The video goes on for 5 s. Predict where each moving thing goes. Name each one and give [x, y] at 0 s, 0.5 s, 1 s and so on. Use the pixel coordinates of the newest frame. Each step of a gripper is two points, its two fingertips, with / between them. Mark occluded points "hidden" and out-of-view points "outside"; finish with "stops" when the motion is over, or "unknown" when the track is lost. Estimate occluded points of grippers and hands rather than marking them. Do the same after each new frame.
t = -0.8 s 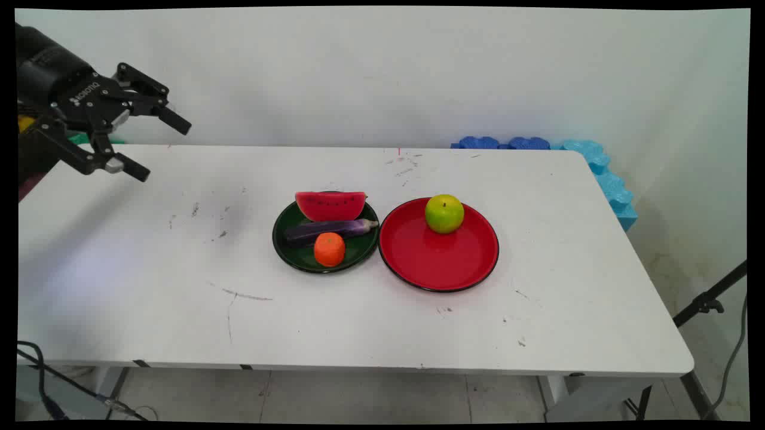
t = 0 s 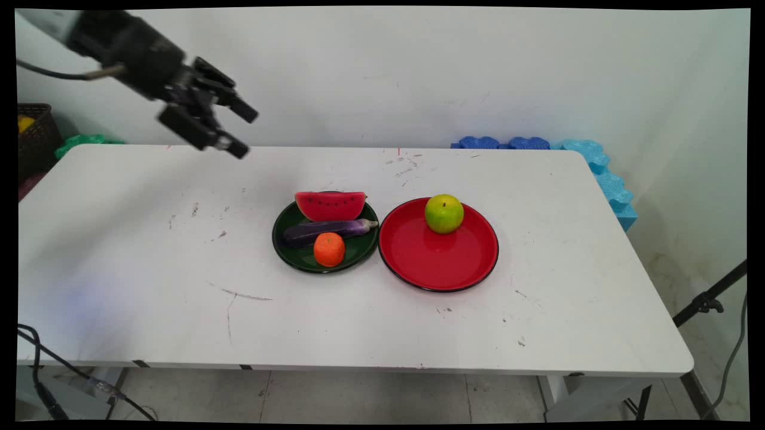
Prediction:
orange fruit: [330, 250] [330, 250] [330, 250] [330, 250] [331, 249] [334, 246] [338, 234] [348, 236] [369, 251] [395, 248] [421, 246]
black robot gripper: [243, 153]/[253, 117] [301, 189]/[297, 154] [317, 225]/[311, 192] [330, 252]/[323, 221] [338, 258]/[330, 232] [342, 255]/[335, 238] [347, 242]/[341, 225] [358, 245]/[351, 226] [381, 260]/[374, 240] [407, 258]/[399, 238] [432, 255]/[424, 236]

